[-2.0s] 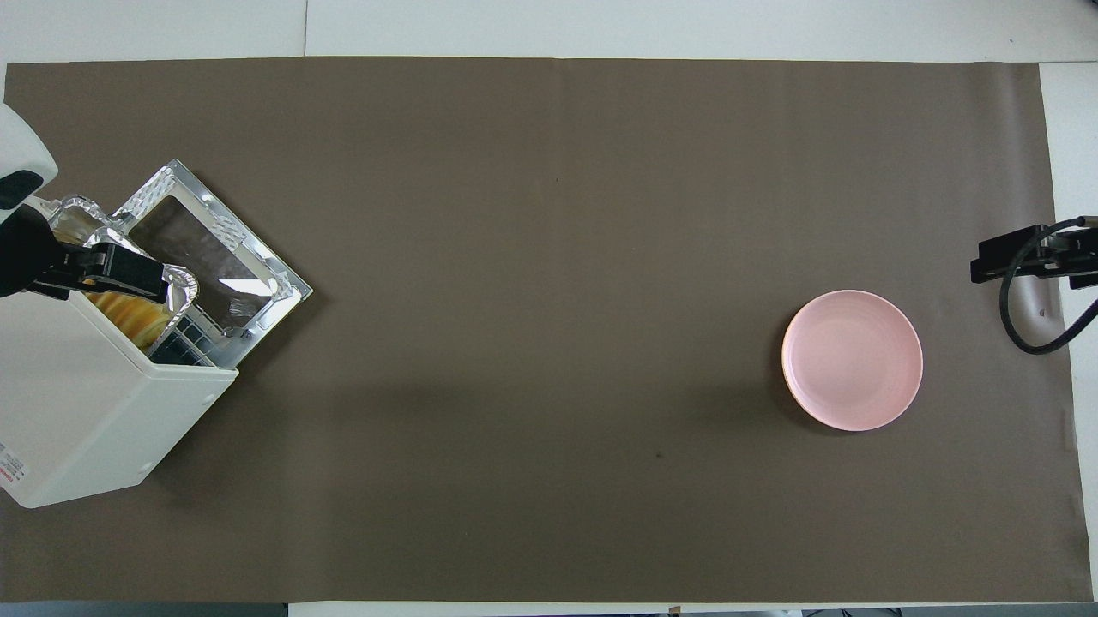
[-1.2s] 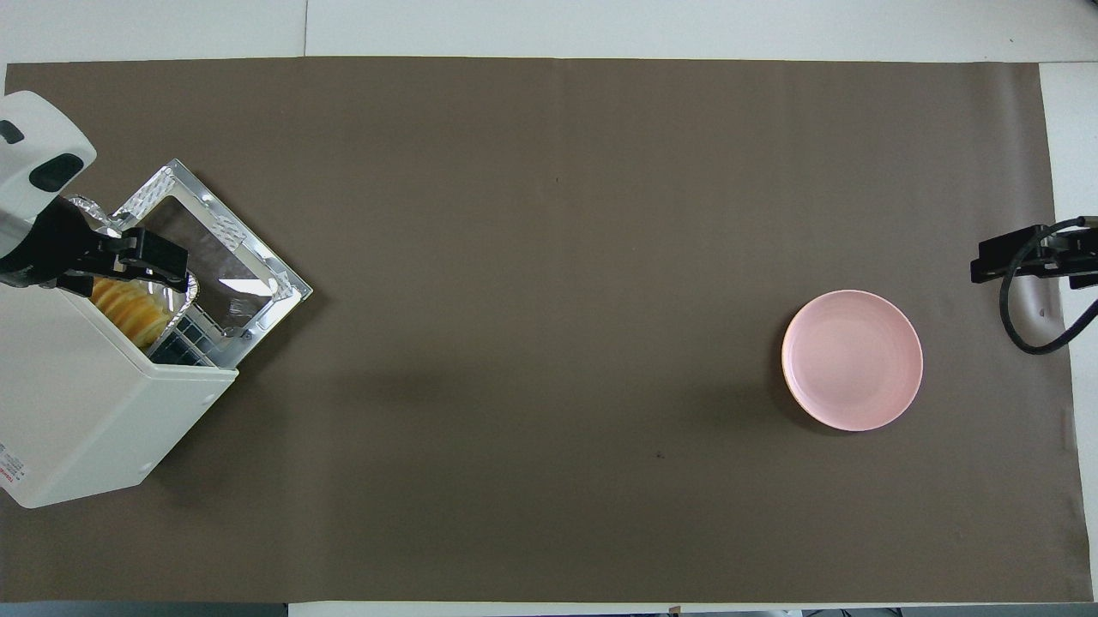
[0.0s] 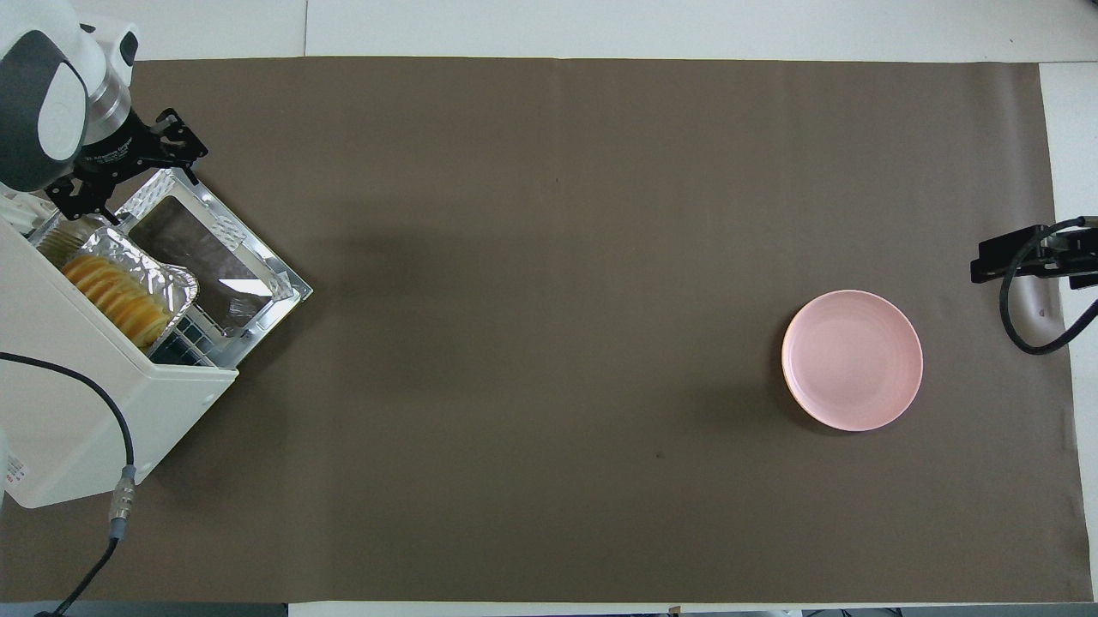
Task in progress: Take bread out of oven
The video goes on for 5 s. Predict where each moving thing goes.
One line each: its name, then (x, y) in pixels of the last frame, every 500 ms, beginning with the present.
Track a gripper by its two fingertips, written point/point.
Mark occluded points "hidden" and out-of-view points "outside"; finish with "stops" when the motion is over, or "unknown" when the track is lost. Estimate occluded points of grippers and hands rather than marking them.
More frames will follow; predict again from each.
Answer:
foil tray: (113, 279) (113, 279) (113, 279) (113, 279) (113, 279) (113, 279) (113, 279) (113, 279) (113, 279) (117, 277) (156, 263)
golden ridged bread loaf: (115, 298) (115, 298) (115, 298) (115, 298) (115, 298) (115, 298) (115, 298) (115, 298) (115, 298) (117, 295) (154, 279)
robot's left gripper: (183, 176)/(110, 214) (197, 190)/(136, 232) (189, 203)/(128, 243) (182, 215)/(121, 253) (175, 221)/(115, 260) (178, 221)/(118, 261) (181, 227)/(122, 266) (191, 236)/(135, 276) (191, 237)/(135, 277) (173, 251)/(152, 266) (162, 245)/(161, 245)
robot's right gripper: (1072, 276)/(979, 271) (1072, 276)/(979, 271) (1069, 285)/(977, 280) (1067, 291)/(975, 290) (1066, 292)/(974, 290) (1061, 298)/(970, 297) stops

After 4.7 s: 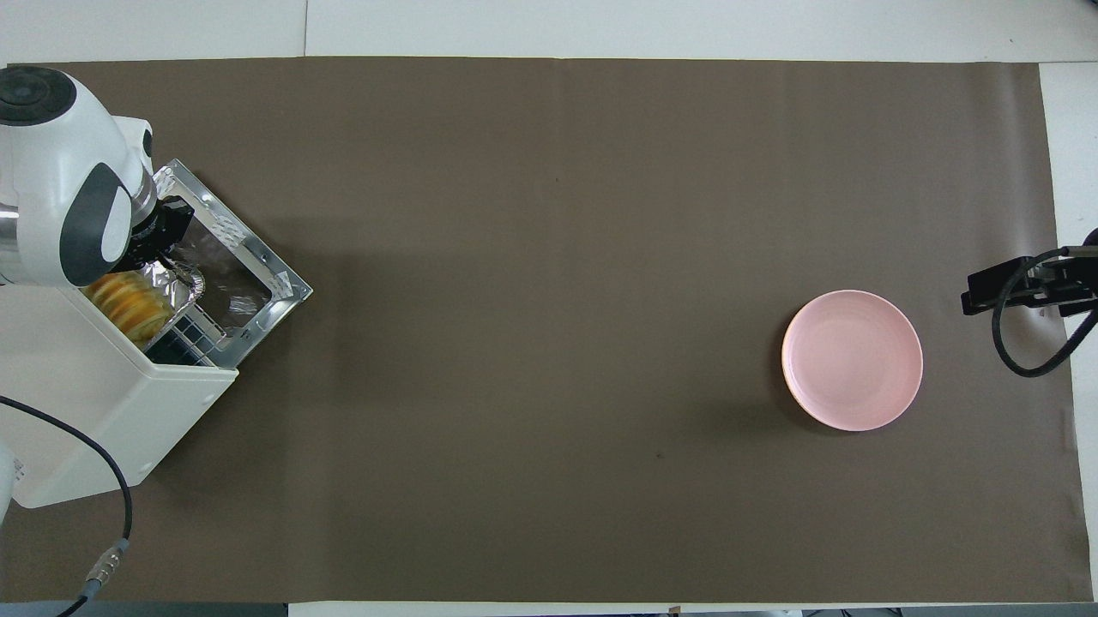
foil tray: (120, 274) (188, 253) (302, 234) (438, 217) (525, 221) (575, 291) (584, 310) (589, 320) stops
golden ridged bread loaf: (118, 293) (186, 266) (300, 246) (435, 229) (516, 227) (565, 294) (574, 314) (578, 326) stops
robot's left gripper: (159, 257)/(158, 257) (210, 221)/(208, 221) (357, 207)/(356, 208) (493, 197)/(492, 197) (587, 241)/(585, 241) (620, 315)/(619, 315) (622, 324)/(620, 324) (630, 324)/(629, 324) (649, 319)/(607, 322) (636, 282)/(573, 293) (541, 217)/(466, 228)
robot's right gripper: (1061, 305)/(970, 303) (1061, 305)/(970, 304) (1063, 303)/(971, 301) (1063, 294)/(971, 292) (1060, 298)/(969, 296) (1054, 308)/(964, 306) (1049, 309)/(960, 307) (1034, 302)/(945, 302) (1017, 302)/(928, 303) (1020, 289)/(931, 289) (930, 273)/(848, 276)

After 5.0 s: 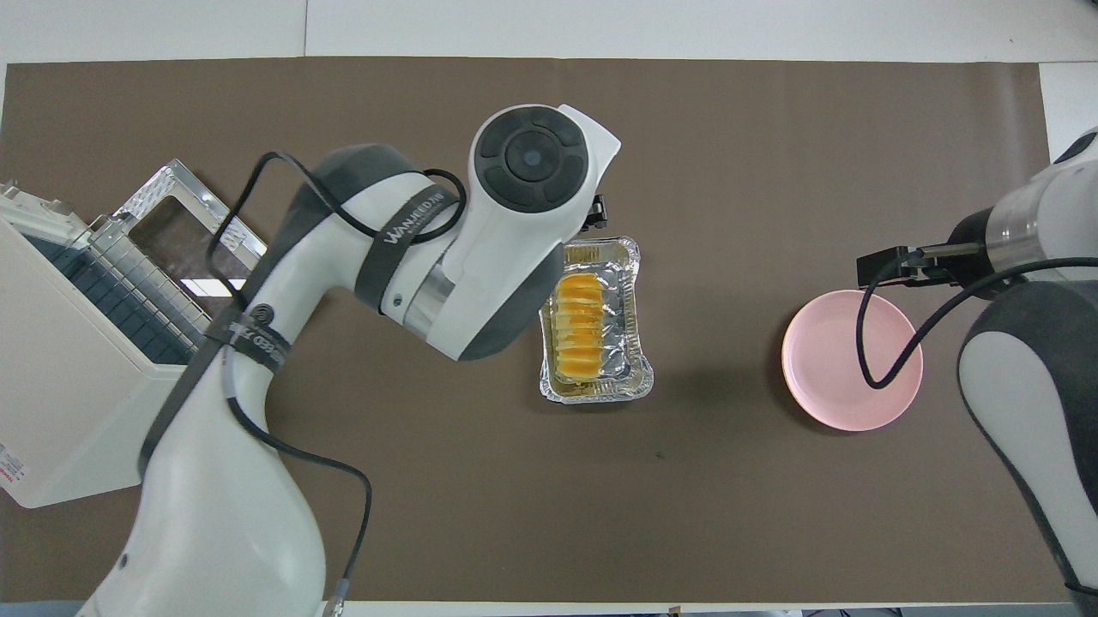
foil tray: (590, 320) (590, 320) (590, 320) (590, 320) (590, 320) (593, 319) (684, 260) (782, 200) (849, 178) (851, 196) (847, 213)
golden ridged bread loaf: (578, 326) (578, 326) (578, 326) (578, 326) (578, 326) (584, 324) (671, 268) (763, 210) (827, 189) (830, 207) (826, 222)
robot's left gripper: (528, 215)/(452, 225) (304, 174)/(216, 183) (179, 241)/(88, 240) (174, 282)/(82, 277) (178, 296)/(88, 290) (193, 296)/(104, 290) (197, 296)/(109, 289) (198, 292)/(109, 288) (203, 291)/(114, 287) (197, 290)/(107, 287) (194, 289)/(105, 286)
robot's right gripper: (920, 272)/(838, 275) (754, 264)/(685, 266) (700, 291)/(638, 291) (679, 299)/(620, 299) (652, 314)/(618, 313) (637, 309)/(636, 309) (732, 237)/(731, 237) (860, 193)/(859, 193) (880, 176)/(879, 176) (880, 192)/(879, 192) (878, 207)/(877, 207)

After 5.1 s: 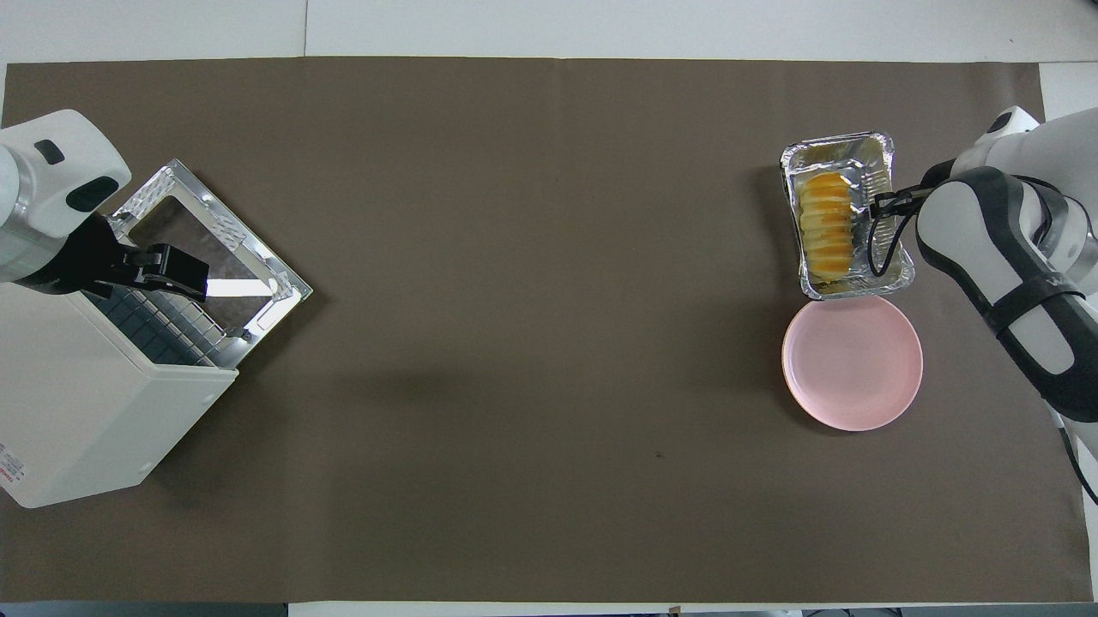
golden ridged bread loaf: (825, 225) (822, 228) (820, 226) (820, 226) (821, 226) (824, 223) (842, 225) (862, 287) (862, 353) (854, 361) (848, 363)
robot's right gripper: (876, 209)/(876, 210) (885, 209)/(862, 212) (872, 191)/(816, 201) (864, 201)/(809, 210) (850, 213)/(809, 219) (826, 217)/(820, 218) (848, 206)/(844, 207) (883, 271)/(878, 271) (867, 353)/(862, 353) (859, 359)/(854, 359) (857, 352)/(853, 352)

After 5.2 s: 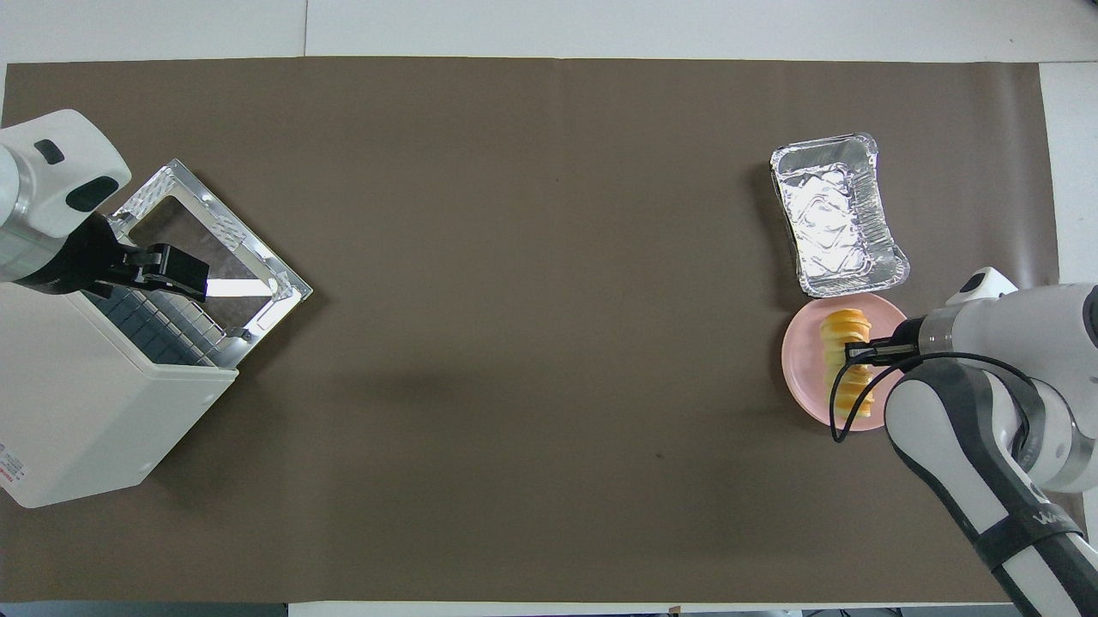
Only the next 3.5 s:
robot's right gripper: (855, 353)/(850, 354) (867, 355)/(835, 356) (917, 308)/(853, 312) (1037, 274)/(954, 283) outside/(1024, 266) outside/(1010, 276) outside/(1010, 285) outside/(1009, 285)

